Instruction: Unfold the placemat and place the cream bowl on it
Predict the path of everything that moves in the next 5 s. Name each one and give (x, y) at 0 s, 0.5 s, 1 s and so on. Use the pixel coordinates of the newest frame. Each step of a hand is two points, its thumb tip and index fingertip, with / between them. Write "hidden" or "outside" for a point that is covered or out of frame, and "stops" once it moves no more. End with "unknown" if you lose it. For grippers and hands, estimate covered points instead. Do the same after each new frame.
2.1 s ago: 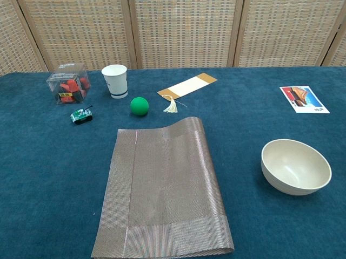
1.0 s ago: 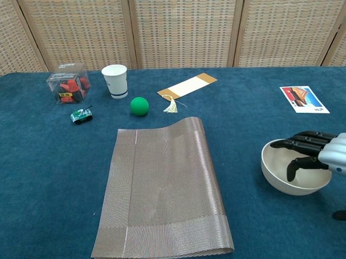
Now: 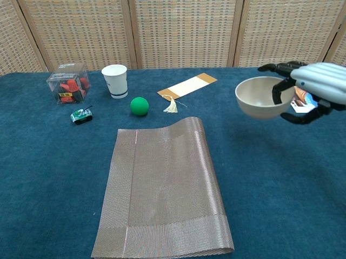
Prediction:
cream bowl: (265, 98) (268, 87) (272, 96) stops
taupe woven placemat: (164, 188) (164, 188) (164, 188) (164, 188) (164, 188) (164, 188) (164, 188) (164, 188) (164, 188) (165, 187) (171, 184)
right robot hand: (281, 114)/(278, 104) (278, 101)/(271, 85) (270, 120)/(246, 82) (228, 151)/(194, 124) (173, 219)/(138, 202) (147, 254)/(112, 242) (129, 258)/(97, 256) (127, 258)/(98, 254) (118, 258)/(93, 258) (116, 258)/(95, 254) (122, 249)/(108, 244)

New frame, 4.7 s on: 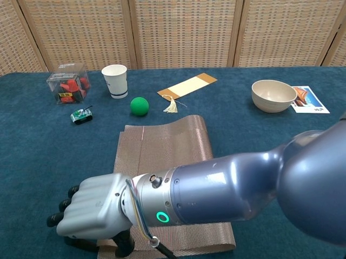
taupe woven placemat: (167, 186) (173, 182) (174, 182) (175, 182) (175, 182) (175, 182) (175, 182) (177, 181) (209, 161) (236, 165) (243, 167)
right robot hand: (117, 256)/(100, 250) (125, 244)/(114, 240) (133, 236)/(121, 232) (144, 226)/(131, 223) (154, 214)/(142, 212) (153, 210)/(147, 209) (157, 194)/(154, 194) (196, 149)/(193, 149) (289, 120)/(287, 120) (339, 118)/(338, 116) (345, 139)/(338, 99)

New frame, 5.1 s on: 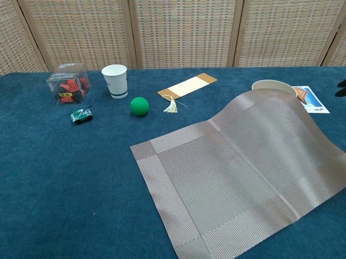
taupe woven placemat: (244, 167) (244, 167) (244, 167) (244, 167) (244, 167) (244, 167) (247, 165) (249, 164) (249, 164) (238, 172) (217, 184)
left robot hand: outside outside (46, 167)/(97, 87) (114, 226)/(174, 171) (164, 252)/(211, 219) (186, 258)/(227, 236) (201, 254)/(230, 239) (207, 247)/(221, 242) (198, 240)/(204, 239) (152, 231)/(156, 232) (102, 229)/(106, 231)

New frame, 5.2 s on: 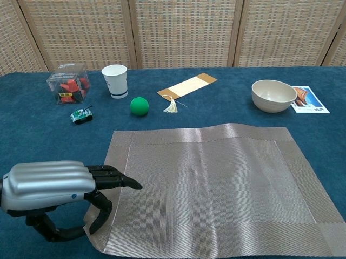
cream bowl: (274, 96) (274, 96) (274, 96) (274, 96) (274, 96) (274, 96) (274, 96) (270, 90) (247, 97) (214, 124) (184, 167)
taupe woven placemat: (208, 189) (197, 192) (193, 193) stops
right robot hand: outside outside outside outside outside (317, 119)/(291, 84) (288, 115)/(277, 95) (274, 107)/(275, 96) (256, 117)/(258, 107) (232, 146)/(233, 137) (215, 183)/(201, 171)
left robot hand: (86, 230)/(91, 233) (66, 231)/(71, 233) (43, 258)/(115, 210) (41, 179)/(95, 99) outside outside outside outside outside outside outside

